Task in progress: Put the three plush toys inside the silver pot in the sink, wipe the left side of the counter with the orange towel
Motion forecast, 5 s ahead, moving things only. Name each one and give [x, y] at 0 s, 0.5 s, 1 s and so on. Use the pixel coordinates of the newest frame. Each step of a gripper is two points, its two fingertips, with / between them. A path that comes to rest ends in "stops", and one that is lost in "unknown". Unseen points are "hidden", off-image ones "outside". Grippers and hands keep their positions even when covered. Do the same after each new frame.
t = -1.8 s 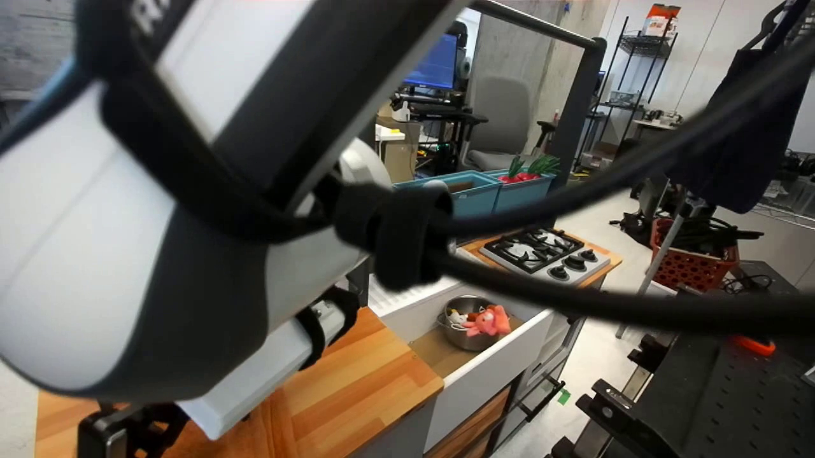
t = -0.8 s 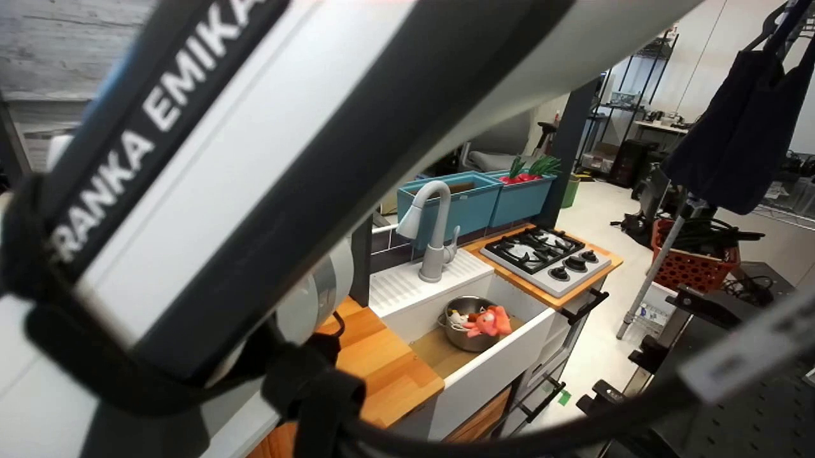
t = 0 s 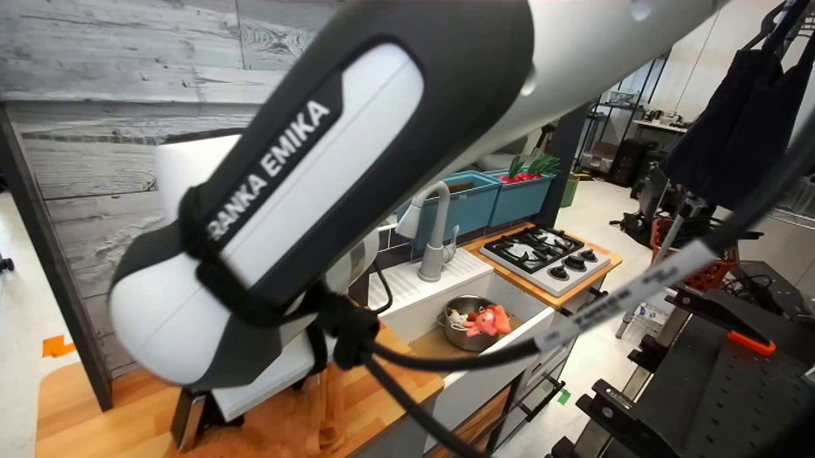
orange towel: [260, 415] [278, 397] [252, 420] [259, 427] [282, 409] [306, 379] hidden hidden [314, 406] [271, 426] [249, 440]
gripper: [303, 394]/[236, 440] [327, 372]/[265, 398] [295, 394]/[222, 423] [289, 398]/[211, 429] [319, 380]/[252, 409] [335, 374]/[271, 400] outside [277, 439]/outside [375, 374]/[315, 397] [334, 397]/[265, 428] [257, 455]/outside

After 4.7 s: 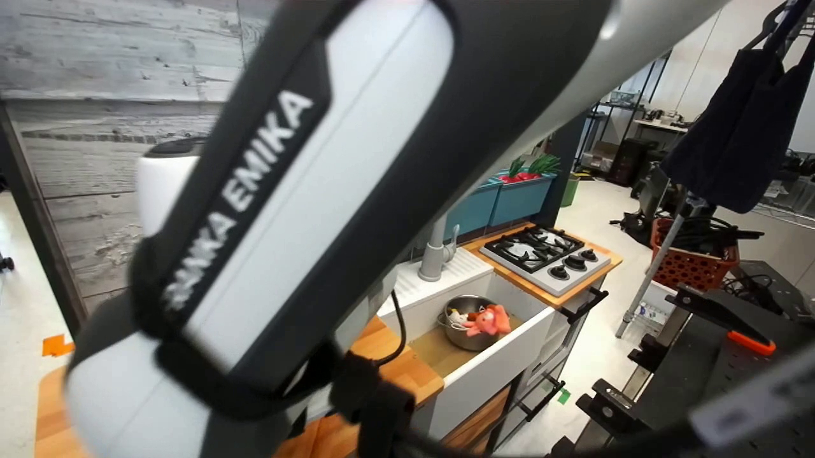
orange towel: [257, 433] [245, 444] [274, 433] [304, 420] hidden [254, 417] [325, 373] hidden hidden hidden [288, 391]
gripper: [294, 422]/outside [277, 442]/outside [378, 374]/[318, 393] [338, 413]/[266, 446] outside [313, 394]/[242, 424] [350, 364]/[290, 383] [248, 452]/outside [252, 452]/outside [274, 418]/outside [349, 353]/[286, 372]

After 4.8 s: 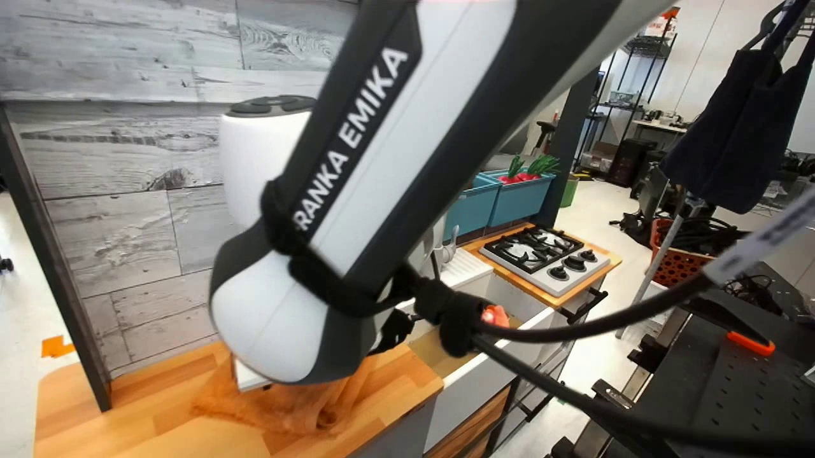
orange towel: [288, 391] hidden hidden hidden hidden hidden [304, 420] [345, 405] hidden [306, 420] [287, 427]
gripper: [336, 358]/[269, 381] [309, 390]/[234, 424] outside [366, 391]/[301, 429] [365, 401]/[299, 442] outside [327, 390]/[254, 423] [379, 363]/[319, 383] [281, 425]/outside [310, 398]/[236, 441] [404, 347]/[350, 370]

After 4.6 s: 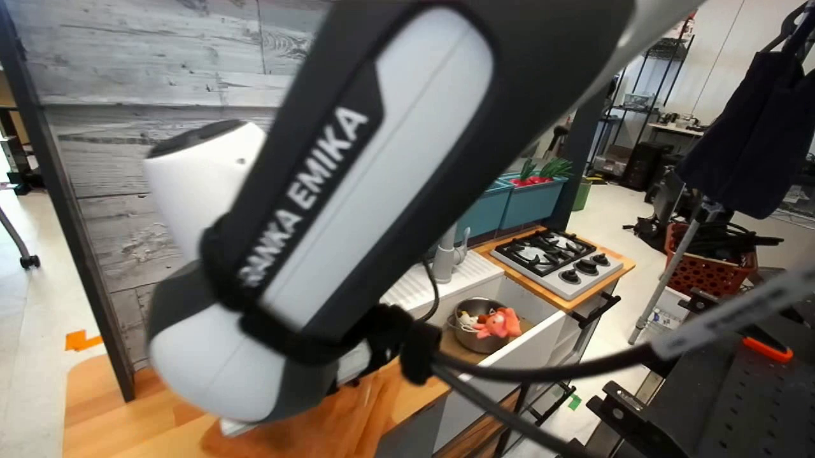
orange towel: [306, 420] [282, 429] [258, 439] [253, 439] [286, 421] [302, 413] [298, 417] [293, 420] [287, 421] [280, 423] [266, 420]
gripper: [338, 382]/[272, 419] [400, 350]/[346, 374] [288, 422]/outside [282, 402]/[205, 452] [372, 338]/[319, 365] [272, 421]/outside [281, 418]/outside [369, 353]/[313, 385] [344, 364]/[283, 400] [326, 376]/[262, 417] [310, 376]/[241, 418]

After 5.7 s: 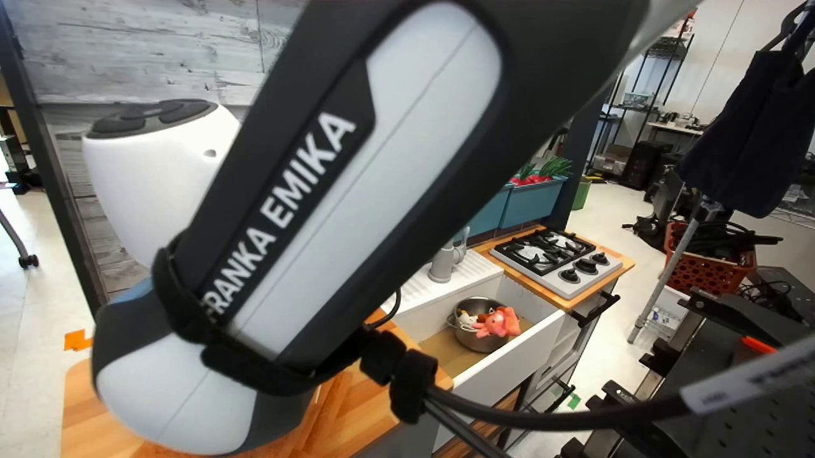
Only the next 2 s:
gripper: [288, 376]/[214, 417] [255, 355]/[170, 391] [242, 345]/[147, 382] [244, 347]/[148, 384] [222, 327]/[117, 366]

